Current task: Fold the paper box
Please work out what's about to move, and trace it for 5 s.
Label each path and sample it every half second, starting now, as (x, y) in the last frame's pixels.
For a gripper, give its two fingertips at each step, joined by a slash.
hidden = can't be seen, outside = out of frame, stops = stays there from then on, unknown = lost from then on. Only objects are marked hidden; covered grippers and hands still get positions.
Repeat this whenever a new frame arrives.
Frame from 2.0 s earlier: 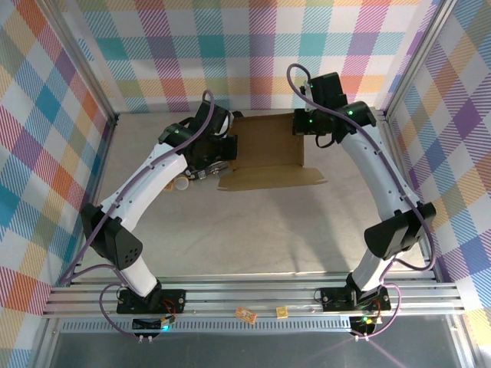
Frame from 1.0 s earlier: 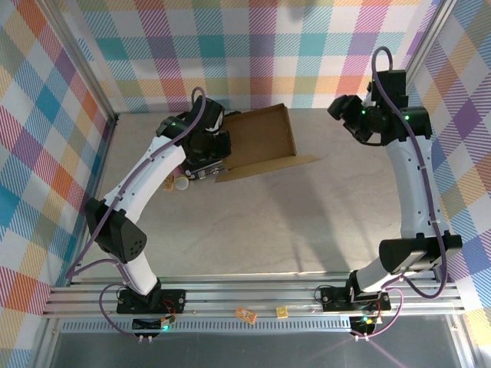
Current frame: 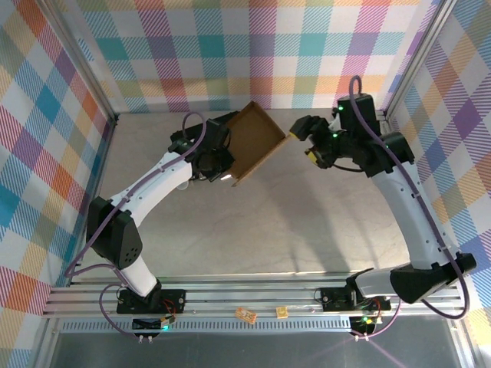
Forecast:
brown cardboard box: (252, 142) (252, 142) (269, 162) (278, 182) (274, 190) (271, 195) (270, 195) (269, 195) (268, 195) (266, 196) (263, 195)
robot's left gripper: (225, 166)/(226, 165) (226, 166)/(227, 165) (225, 184)/(244, 169) (219, 178)/(237, 164) (230, 172)/(243, 156) (223, 181)/(234, 167) (229, 182)/(235, 174) (230, 181)/(237, 173) (233, 182)/(241, 172) (236, 181)/(241, 175) (220, 186)/(234, 171)
robot's right gripper: (293, 132)/(306, 150) (278, 143)/(293, 154) (298, 155)/(299, 155) (303, 166)/(303, 166) (295, 173)/(296, 173) (291, 175)/(291, 175) (289, 176)/(289, 176) (287, 176)/(287, 176) (280, 178)/(281, 178) (277, 179)/(278, 179) (277, 177)/(277, 177)

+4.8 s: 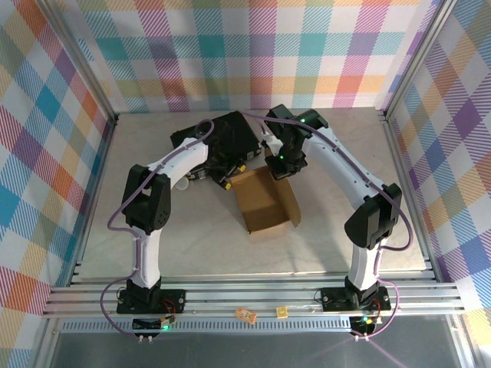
brown cardboard box: (265, 196) (260, 194) (249, 195) (243, 197) (244, 198) (248, 199) (252, 200) (250, 194) (251, 190) (251, 188) (251, 186)
robot's left gripper: (231, 185)/(241, 173) (207, 166)/(221, 159) (218, 148)/(232, 159) (224, 143)/(235, 160) (232, 152)/(238, 162) (232, 160)/(235, 164) (237, 162)/(241, 168) (225, 143)/(234, 158) (230, 149)/(238, 165) (236, 151)/(242, 162) (234, 149)/(238, 157)
robot's right gripper: (277, 178)/(278, 178) (274, 175)/(274, 175) (259, 175)/(260, 175) (259, 179)/(260, 179) (260, 178)/(260, 178) (265, 179)/(265, 179) (270, 178)/(270, 177) (268, 175)/(268, 174) (270, 169)/(270, 168) (269, 168)/(269, 168) (269, 164)/(269, 164)

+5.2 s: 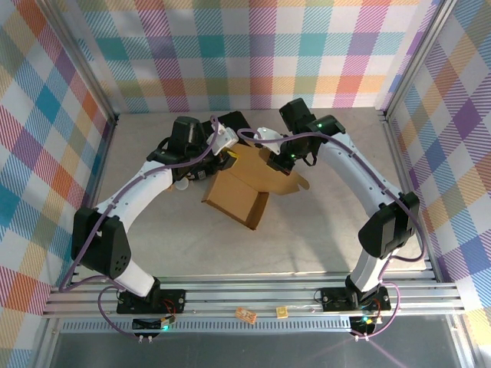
robot's left gripper: (233, 150)/(238, 157) (236, 153)/(236, 153) (239, 153)/(239, 154) (238, 160)/(239, 160) (236, 165)/(237, 166) (233, 168)/(233, 169) (232, 170)/(233, 170) (230, 166)/(230, 167) (230, 172)/(231, 172) (228, 166)/(229, 166) (232, 168)/(232, 168)
robot's right gripper: (269, 164)/(269, 164) (268, 163)/(268, 162) (263, 164)/(268, 161) (302, 145)/(319, 145) (298, 186)/(311, 188) (293, 192)/(304, 195) (281, 196)/(288, 199) (284, 185)/(284, 185) (283, 189)/(283, 189) (279, 184)/(280, 185) (274, 157)/(287, 164)

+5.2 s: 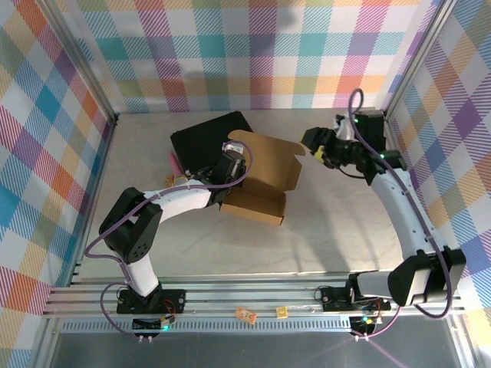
brown cardboard box: (261, 176) (262, 175) (264, 173) (265, 171) (264, 170) (263, 171) (259, 172) (256, 173) (253, 174) stops
robot's right gripper: (300, 141)/(310, 151) (324, 162)/(326, 177) (306, 153)/(308, 168) (317, 150)/(317, 165) (300, 147)/(300, 163) (297, 151)/(295, 171) (291, 153)/(289, 172) (283, 161)/(282, 180) (278, 166)/(279, 183) (276, 169)/(276, 181) (275, 174)/(275, 177)

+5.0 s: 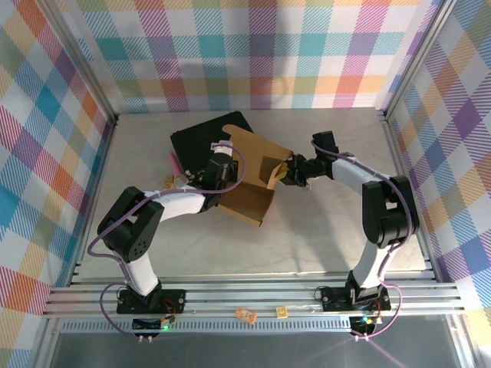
brown cardboard box: (251, 175) (248, 178) (245, 164) (245, 164) (246, 164) (247, 163) (247, 163) (261, 173) (278, 186) stops
robot's left gripper: (228, 158)/(229, 158) (224, 159)/(239, 161) (209, 154)/(221, 142) (184, 141)/(188, 123) (212, 136)/(216, 119) (214, 143)/(216, 124) (217, 137)/(218, 119) (224, 141)/(225, 122) (230, 146)/(232, 128) (226, 143)/(236, 136) (248, 154)/(261, 159)
robot's right gripper: (275, 173)/(275, 177) (273, 175)/(273, 175) (278, 162)/(278, 162) (281, 166)/(281, 166) (282, 163)/(282, 163) (282, 162)/(282, 162) (283, 161)/(283, 161) (283, 161)/(283, 161) (287, 161)/(288, 162) (303, 125)/(315, 137) (288, 156)/(303, 155)

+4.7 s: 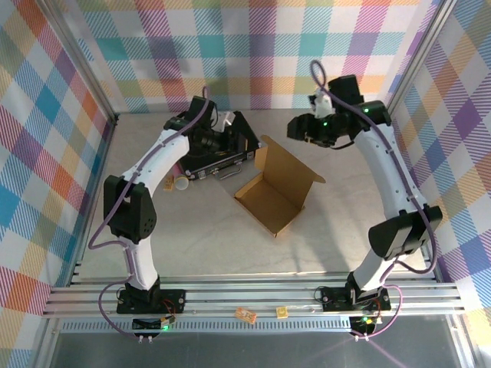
brown cardboard box: (278, 186) (278, 186) (278, 187) (269, 186) (265, 186) (262, 186) (263, 187) (265, 188) (267, 188) (269, 188) (272, 188)
robot's left gripper: (234, 150)/(246, 148) (251, 151)/(264, 158) (256, 157)/(265, 161) (264, 163)/(272, 164) (230, 133)/(236, 128) (248, 146)/(251, 145) (251, 155)/(254, 153) (257, 161)/(261, 160) (261, 161)/(264, 160) (268, 160)/(270, 159) (264, 162)/(267, 161)
robot's right gripper: (290, 135)/(305, 139) (286, 163)/(301, 161) (283, 165)/(291, 163) (282, 164)/(282, 164) stops

